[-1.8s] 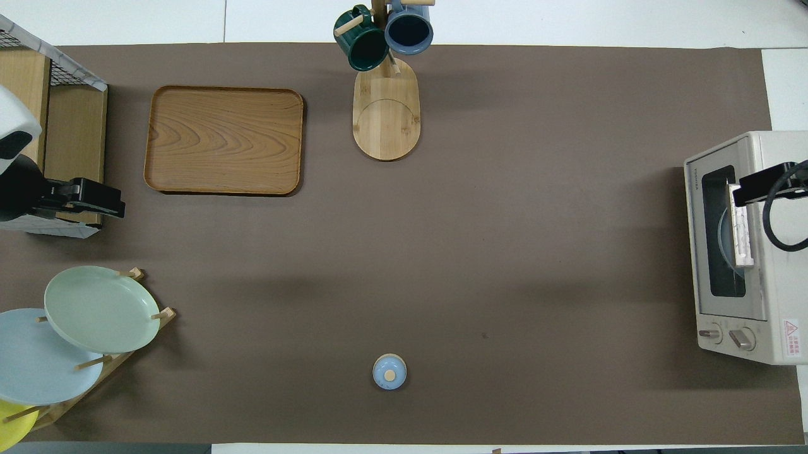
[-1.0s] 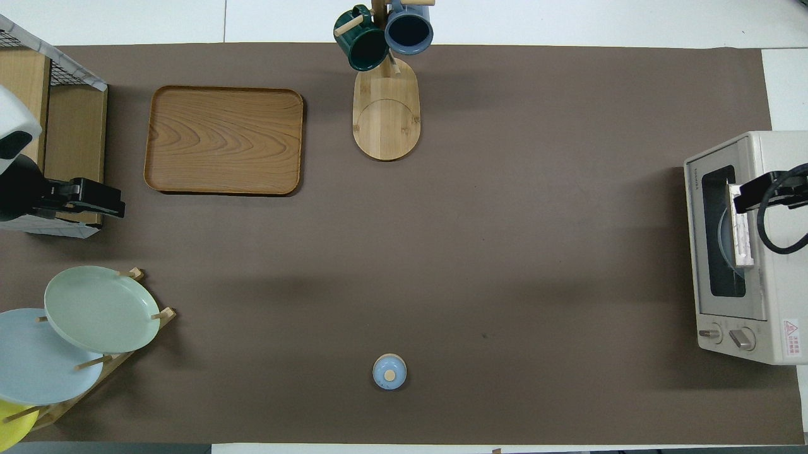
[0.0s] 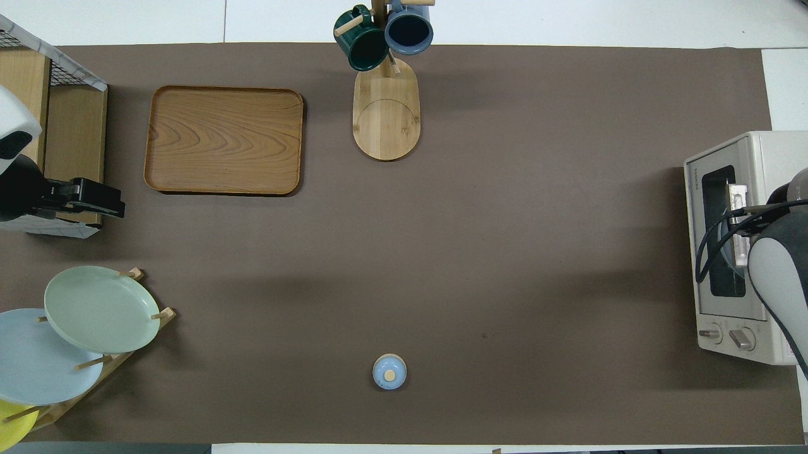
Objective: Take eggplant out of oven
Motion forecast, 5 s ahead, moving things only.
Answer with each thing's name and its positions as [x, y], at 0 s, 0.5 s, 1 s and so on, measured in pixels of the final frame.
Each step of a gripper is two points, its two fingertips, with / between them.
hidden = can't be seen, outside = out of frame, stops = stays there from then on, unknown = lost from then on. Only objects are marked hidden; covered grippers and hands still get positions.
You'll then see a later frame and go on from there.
toaster oven door: [726, 232] [726, 232] [709, 232] [681, 234] [659, 237] stops
light blue plate: [763, 237] [763, 237] hidden hidden hidden hidden hidden hidden hidden hidden [725, 236]
robot's right gripper: [748, 229]/[748, 229] [737, 231]/[737, 231] [724, 231]/[723, 231] [645, 234]/[644, 234] [607, 232]/[607, 232] [594, 226]/[593, 226] [651, 225]/[624, 224] [663, 237]/[638, 237] [670, 240]/[644, 240] [681, 246]/[655, 247] [685, 243]/[660, 244]

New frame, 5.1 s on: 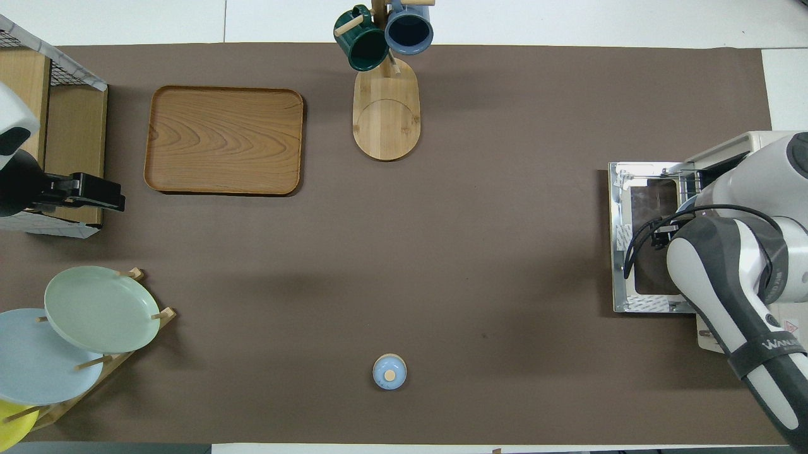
light blue plate: [725, 236] [714, 234] hidden [539, 227] [433, 239] [399, 247] stops
dark purple eggplant: hidden hidden hidden [526, 214] [433, 230] [405, 247] [404, 253] [394, 250] hidden hidden [394, 250]
robot's left gripper: [113, 201]/[48, 202] [113, 200]/[48, 202] [115, 200]/[50, 202] [117, 200]/[51, 201] [116, 199]/[51, 200] [111, 195]/[46, 197] [107, 193]/[41, 196] [107, 191]/[41, 194] [134, 191]/[71, 190] [221, 200]/[163, 192] [340, 231]/[293, 212]
robot's right gripper: [682, 243]/[657, 244] [668, 244]/[660, 244] [618, 236]/[617, 236] [508, 240]/[506, 240] [376, 241]/[374, 241] [355, 249]/[354, 249] [355, 253]/[354, 253] [362, 249]/[341, 248] [420, 220]/[402, 220] [515, 212]/[515, 212] [566, 233]/[565, 233]

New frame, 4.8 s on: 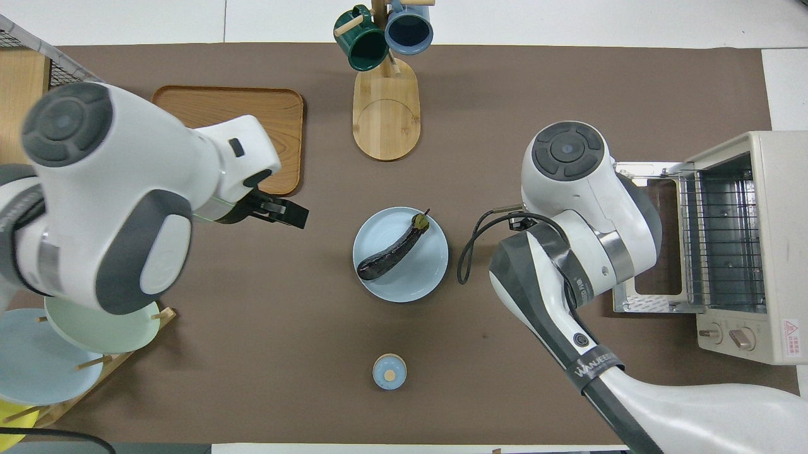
toaster oven door: [655, 237] [655, 237] [655, 237] [655, 237] [655, 237] [655, 237] [659, 236] [677, 235] [701, 233] [720, 232] [726, 232]
dark purple eggplant: [394, 250] [394, 250] [394, 250] [394, 250] [392, 247] [384, 238] [332, 202] [249, 161] [211, 141] [208, 123] [208, 126]
robot's left gripper: [298, 216]/[246, 201] [380, 258]/[339, 232] [398, 260]/[363, 232] [399, 265]/[367, 236] [399, 268]/[371, 242] [390, 260]/[374, 248] [344, 221]/[326, 214] [256, 169]/[237, 168] [222, 150]/[204, 153] [222, 130]/[205, 133] [224, 131]/[195, 135]
robot's right gripper: [547, 229]/[547, 229] [583, 238]/[583, 238] [591, 240]/[591, 240] [603, 237]/[603, 237] [603, 238]/[602, 238] [605, 236]/[605, 236] [607, 236]/[606, 236] [646, 229]/[646, 229] [693, 226]/[692, 226] [728, 226]/[727, 226] [746, 234]/[745, 234]

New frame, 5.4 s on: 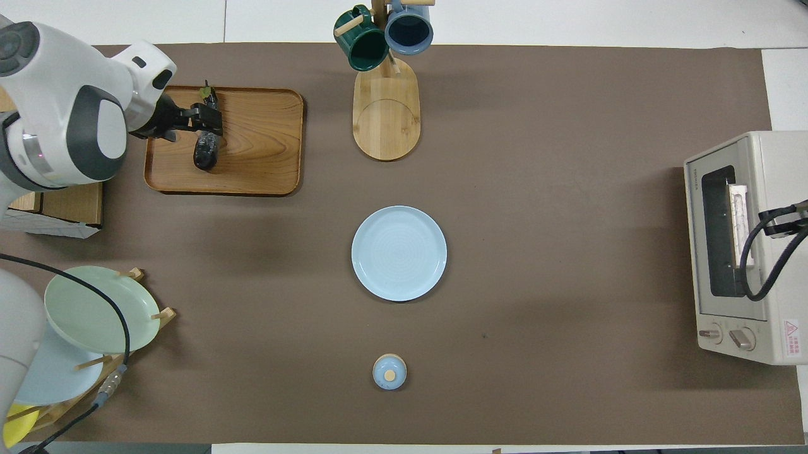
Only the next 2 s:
robot's left gripper: [215, 126]/[171, 133] [147, 131]/[93, 142] [102, 173]/[39, 184] [120, 201]/[58, 210] [113, 218]/[45, 225]
robot's right gripper: [780, 229]/[779, 229] [779, 233]/[740, 240] [786, 225]/[717, 238] [799, 221]/[728, 232] [802, 226]/[730, 235]

